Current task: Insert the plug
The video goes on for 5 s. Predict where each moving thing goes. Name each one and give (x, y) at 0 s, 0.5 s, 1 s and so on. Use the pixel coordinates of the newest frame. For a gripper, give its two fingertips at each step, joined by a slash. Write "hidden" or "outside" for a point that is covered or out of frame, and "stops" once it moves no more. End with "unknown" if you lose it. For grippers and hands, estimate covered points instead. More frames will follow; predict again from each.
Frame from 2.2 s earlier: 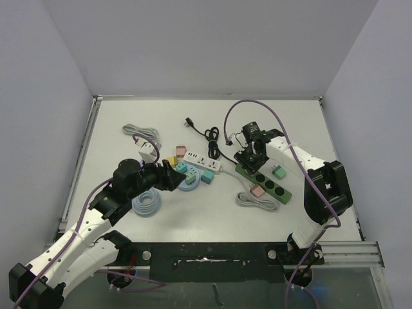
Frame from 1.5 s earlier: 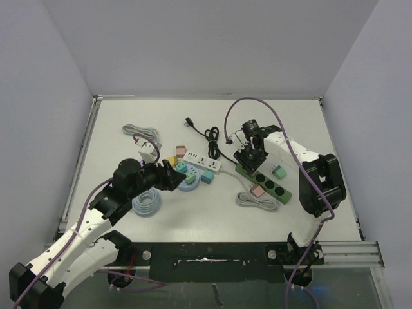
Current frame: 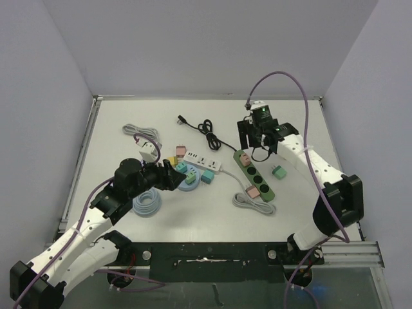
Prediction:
green plug: (279, 172) (279, 172) (279, 172) (280, 172) (260, 165) (226, 162) (207, 172) (204, 177) (206, 177) stops
robot's left gripper: (176, 172)/(185, 175) (176, 173)/(187, 176) (177, 176)/(189, 175) (178, 176)/(189, 175) (179, 177)/(191, 175) (188, 162)/(196, 158) (197, 172)/(204, 169) (199, 177)/(202, 175) (201, 178)/(203, 177) (202, 178)/(203, 179) (202, 181)/(202, 182)
robot's right gripper: (244, 144)/(259, 141) (280, 169)/(296, 177) (279, 168)/(291, 178) (274, 169)/(286, 177) (265, 168)/(274, 172) (215, 168)/(223, 165) (201, 178)/(207, 171) (199, 180)/(205, 173) (200, 180)/(212, 167) (207, 183)/(214, 171) (203, 188)/(205, 182)

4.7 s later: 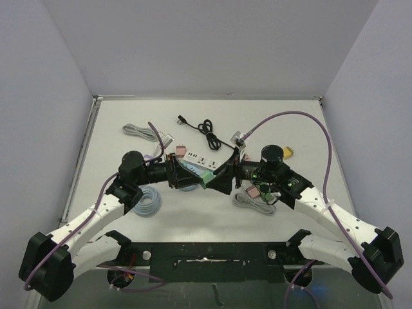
green plug: (207, 179) (205, 180) (205, 181) (216, 173) hidden hidden hidden hidden hidden hidden hidden
robot's left gripper: (202, 179)/(203, 180) (202, 181)/(202, 183) (201, 181)/(201, 184) (188, 166)/(196, 169) (175, 168)/(186, 169) (175, 168)/(186, 169) (175, 168)/(186, 169) (175, 168)/(186, 169) (173, 167)/(184, 168) (171, 168)/(182, 169) (169, 166)/(180, 167)
robot's right gripper: (207, 185)/(212, 174) (203, 188)/(204, 184) (202, 188)/(203, 185) (221, 175)/(224, 172) (252, 173)/(256, 172) (251, 172)/(256, 171) (251, 170)/(255, 168) (250, 171)/(254, 170) stops

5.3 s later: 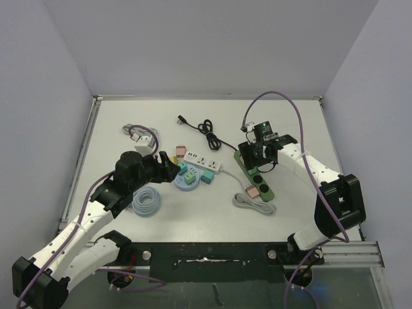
yellow plug: hidden hidden hidden hidden hidden (286, 153) (286, 153) (286, 153) (284, 155) (265, 155) (236, 152)
robot's left gripper: (168, 166)/(180, 167) (168, 166)/(179, 168) (168, 167)/(179, 168) (168, 166)/(179, 168) (167, 167)/(179, 168) (169, 167)/(181, 168) (170, 167)/(182, 169) (169, 168)/(181, 168) (163, 174)/(175, 169) (167, 176)/(179, 172) (189, 173)/(197, 170)
robot's right gripper: (246, 167)/(256, 163) (249, 172)/(253, 170) (248, 174)/(252, 173) (247, 173)/(252, 172) (250, 155)/(265, 154) (288, 151)/(303, 160) (283, 143)/(297, 152) (282, 147)/(293, 154) (281, 150)/(288, 154) (266, 152)/(274, 154) (232, 157)/(239, 152)

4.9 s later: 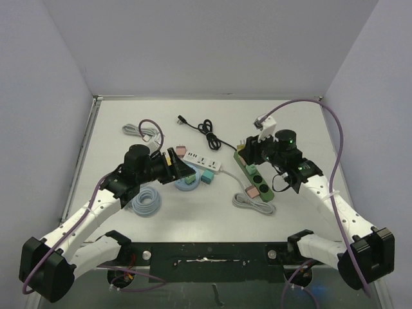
yellow plug: (242, 148) (218, 165) (206, 174) (204, 177) (202, 172) (199, 165) (196, 163) (196, 163) (205, 164) (249, 165) (261, 177)
robot's left gripper: (185, 175)/(194, 171) (198, 174)/(202, 170) (199, 179)/(203, 177) (201, 179)/(203, 178) (199, 170)/(200, 170) (197, 165)/(197, 165) (194, 163)/(194, 164) (192, 163)/(192, 164) (186, 158)/(189, 160) (160, 161)/(172, 161) (160, 164)/(172, 164)
robot's right gripper: (239, 152)/(247, 148) (208, 175)/(211, 167) (202, 180)/(204, 171) (199, 185)/(202, 170) (207, 165)/(215, 156) (196, 161)/(199, 158) (195, 162)/(195, 159) (194, 165)/(194, 161) (204, 159)/(206, 156) (245, 163)/(249, 160) (257, 177)/(262, 175)

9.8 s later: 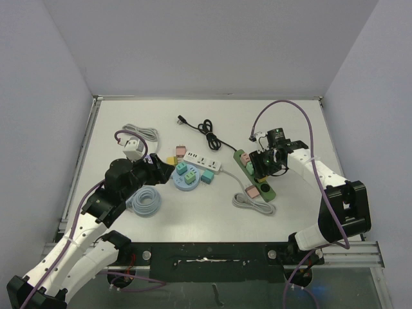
green power strip: (255, 176) (255, 176) (255, 176) (255, 176) (255, 176) (255, 176) (255, 176) (255, 176) (255, 175) (253, 173) (251, 165)
yellow plug: (260, 177) (261, 178) (261, 178) (260, 177) (259, 178) (259, 178) (258, 177) (258, 177) (258, 177) (256, 175) (254, 166)
robot's right gripper: (255, 177)/(262, 174) (256, 181)/(260, 180) (256, 179)/(260, 178) (256, 178)/(260, 177) (254, 179)/(259, 177) (254, 179)/(258, 177) (251, 169)/(263, 165) (254, 180)/(259, 179) (253, 181)/(258, 180) (252, 177)/(257, 176) (247, 164)/(252, 163)

